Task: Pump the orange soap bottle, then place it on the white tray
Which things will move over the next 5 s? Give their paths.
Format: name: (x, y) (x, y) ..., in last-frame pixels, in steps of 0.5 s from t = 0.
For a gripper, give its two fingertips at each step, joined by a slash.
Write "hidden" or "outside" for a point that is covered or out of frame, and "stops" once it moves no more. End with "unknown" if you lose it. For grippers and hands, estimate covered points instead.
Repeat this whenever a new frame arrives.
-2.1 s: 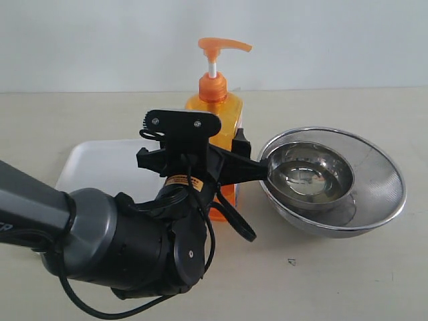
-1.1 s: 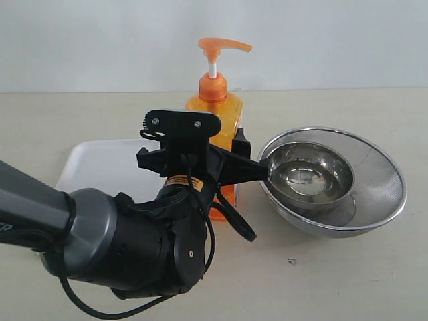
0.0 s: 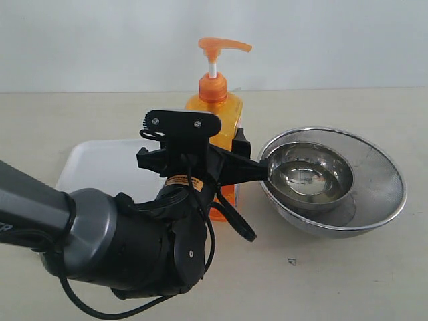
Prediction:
orange soap pump bottle: (215, 143) (215, 143) (215, 143) (216, 143) (213, 140) (185, 114) (117, 82) (105, 101) (92, 120) (88, 132) (89, 137)
robot's left gripper: (193, 130)/(237, 132) (193, 130)/(237, 132) (193, 130)/(237, 132) (196, 130)/(239, 134) (194, 127)/(238, 131) (167, 102)/(215, 104) (51, 62)/(108, 55) (14, 66)/(68, 57) (52, 100)/(102, 96) (70, 126)/(117, 123) (64, 125)/(110, 120)

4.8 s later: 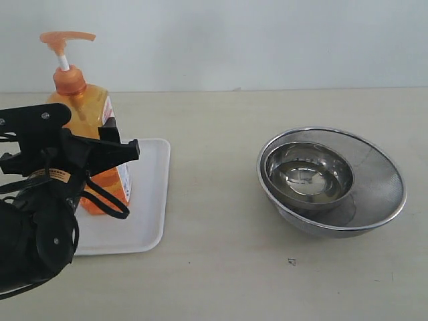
robot's left gripper: (63, 125)/(109, 120) (66, 123)/(115, 120) (56, 116)/(114, 116) (65, 125)/(122, 126) (72, 124)/(128, 128) (72, 124)/(128, 127) (68, 126)/(124, 126) (60, 136)/(118, 137) (69, 177)/(123, 185) (70, 178)/(122, 187) (68, 174)/(121, 183)

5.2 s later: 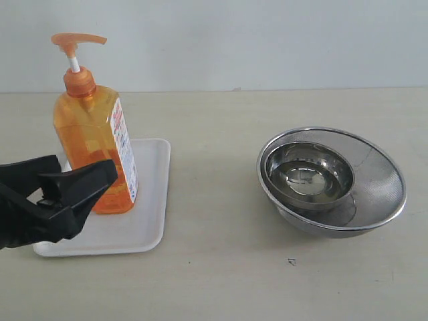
robot's left gripper: (59, 160)/(110, 163) outside/(25, 132) outside outside outside outside outside outside stops

